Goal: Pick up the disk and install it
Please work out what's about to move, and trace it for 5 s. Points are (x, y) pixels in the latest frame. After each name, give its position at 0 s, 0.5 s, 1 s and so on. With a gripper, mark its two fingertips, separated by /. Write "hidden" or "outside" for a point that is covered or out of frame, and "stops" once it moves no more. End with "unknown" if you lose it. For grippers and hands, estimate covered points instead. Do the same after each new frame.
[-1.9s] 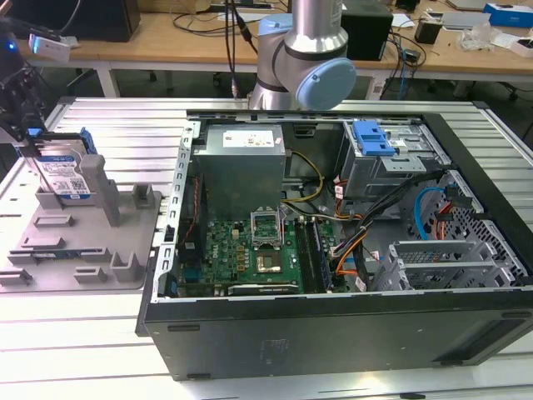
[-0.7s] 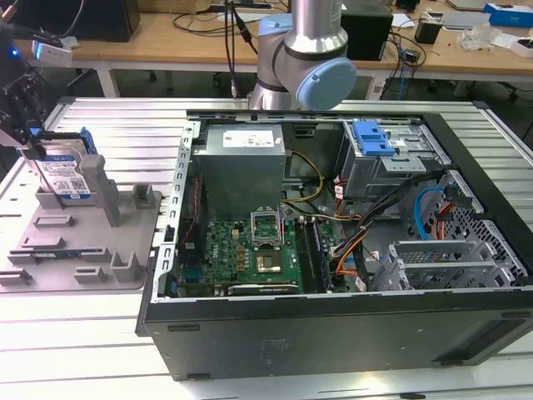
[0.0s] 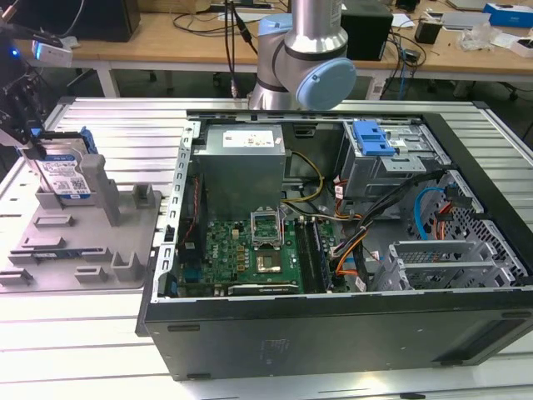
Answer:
hard disk in blue caddy: (67, 168) (66, 168) (65, 167) (63, 164) (60, 159) (57, 152) (52, 144) (48, 135) (44, 126) (40, 117) (35, 104)
gripper: (43, 148)/(37, 159) (43, 148)/(37, 159) (42, 147)/(36, 157) (40, 142)/(33, 152) (37, 137)/(30, 147) (33, 129)/(26, 140) (28, 119)/(21, 129) (23, 109)/(15, 119) (17, 98)/(9, 108) (12, 88)/(3, 98) (6, 76)/outside

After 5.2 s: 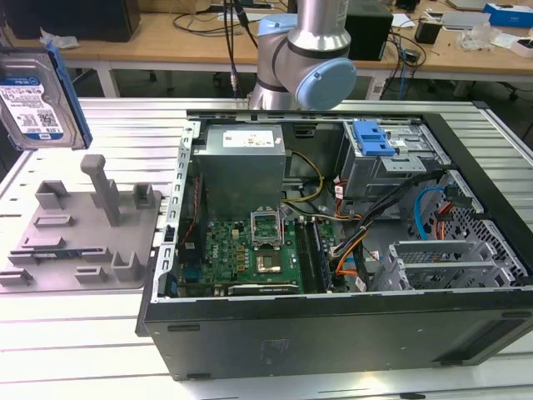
hard disk in blue caddy: (32, 99) (28, 90) (23, 78) (18, 64) (18, 64) (19, 63) (21, 62) (26, 64) (29, 68) (35, 72) (44, 77)
gripper: (4, 72)/outside outside outside outside outside outside outside outside outside (2, 39)/outside (11, 44)/(0, 53)

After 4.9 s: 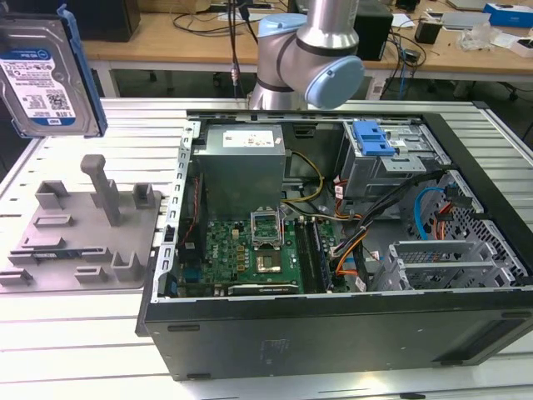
hard disk in blue caddy: (41, 76) (59, 82) (77, 88) (96, 95) (114, 101) (143, 106) (172, 111) (201, 116) (232, 122) (264, 128) (296, 135)
gripper: (9, 43)/outside (21, 48)/(11, 58) (39, 54)/(29, 65) (58, 59)/(49, 70) (92, 64)/(85, 76) (122, 68)/(116, 80) (147, 72)/(142, 85) (174, 77)/(171, 89) (200, 81)/(199, 94) (239, 87)/(240, 101) (270, 92)/(272, 107)

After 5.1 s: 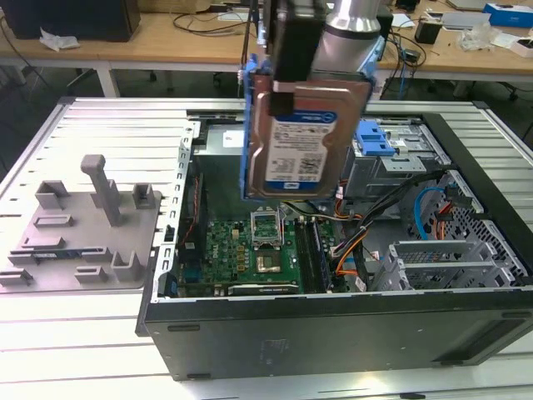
hard disk in blue caddy: (302, 137) (315, 139) (327, 141) (339, 143) (341, 143) (344, 143) (346, 143) (349, 144) (353, 146) stops
gripper: (276, 93)/(279, 108) (311, 99)/(317, 114) (314, 100)/(320, 115) (315, 100)/(321, 115) (315, 100)/(321, 115) (315, 99)/(321, 114) (319, 99)/(326, 115) (325, 100)/(332, 116) (327, 104)/(334, 120) stops

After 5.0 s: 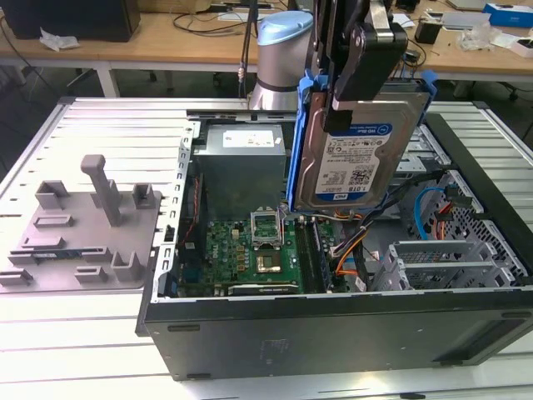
hard disk in blue caddy: (355, 148) (354, 149) (357, 150) (363, 152) (374, 154) (391, 156) (407, 159) (424, 162) (448, 164) (466, 168) (479, 172)
gripper: (327, 106)/(334, 122) (326, 107)/(333, 124) (327, 107)/(334, 124) (336, 108)/(344, 125) (348, 110)/(357, 127) (362, 111)/(372, 129) (380, 113)/(390, 131) (404, 116)/(416, 133) (428, 118)/(442, 136) (453, 123)/(468, 141) (464, 126)/(480, 144)

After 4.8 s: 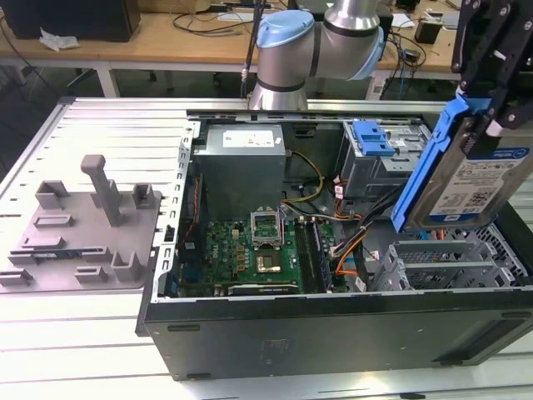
hard disk in blue caddy: (476, 171) (483, 173) (486, 174) (486, 175) (486, 176) (486, 176) (486, 178) (487, 182) (485, 186) (485, 189) (484, 191)
gripper: (460, 125)/(476, 143) (469, 127)/(485, 146) (471, 128)/(487, 147) (471, 128)/(487, 147) (471, 129)/(486, 148) (471, 130)/(485, 149) (470, 130)/(485, 149) (470, 135)/(486, 154) (470, 142)/(486, 161) (470, 144)/(485, 163) (469, 146)/(484, 166)

